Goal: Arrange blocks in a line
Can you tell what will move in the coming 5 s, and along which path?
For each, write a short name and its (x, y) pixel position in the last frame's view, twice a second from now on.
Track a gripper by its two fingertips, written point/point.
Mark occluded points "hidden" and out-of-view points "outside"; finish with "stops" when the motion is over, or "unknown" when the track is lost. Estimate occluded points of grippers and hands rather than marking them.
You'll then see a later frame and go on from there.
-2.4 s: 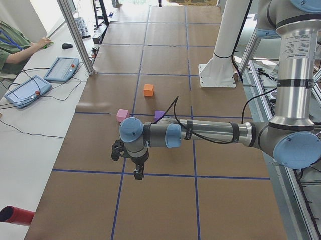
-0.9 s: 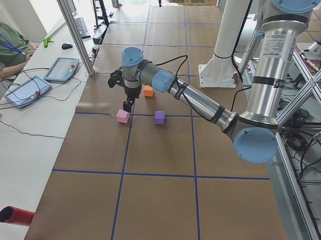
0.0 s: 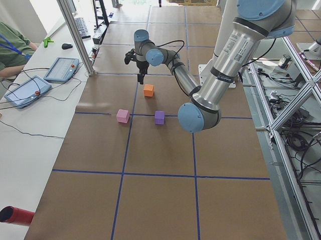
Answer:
orange cube: (148, 91) (148, 91) (148, 91) (148, 91) (148, 91) (148, 90) (146, 90) (144, 89) (142, 90) (141, 101) (141, 110)
robot's left gripper: (142, 84)/(146, 75) (146, 87)/(149, 78) (148, 90)/(149, 82) (147, 93)/(149, 84) (149, 94)/(151, 85) (149, 94)/(150, 86) (146, 93)/(147, 87) (140, 86)/(142, 81) (140, 93)/(141, 88) (139, 106)/(140, 100) (139, 113)/(140, 108)

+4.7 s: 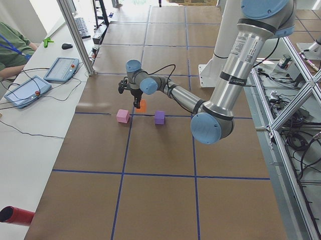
orange cube: (141, 106) (141, 113) (142, 115) (143, 116) (143, 116) (142, 116) hidden hidden (142, 116) stops
robot's left gripper: (139, 110)/(140, 104) (139, 116)/(140, 110) (139, 117)/(140, 112) (139, 119)/(141, 109) (134, 115)/(137, 105) (126, 114)/(131, 103) (124, 148)/(132, 134) (138, 171)/(144, 154) (143, 175)/(146, 158) stops

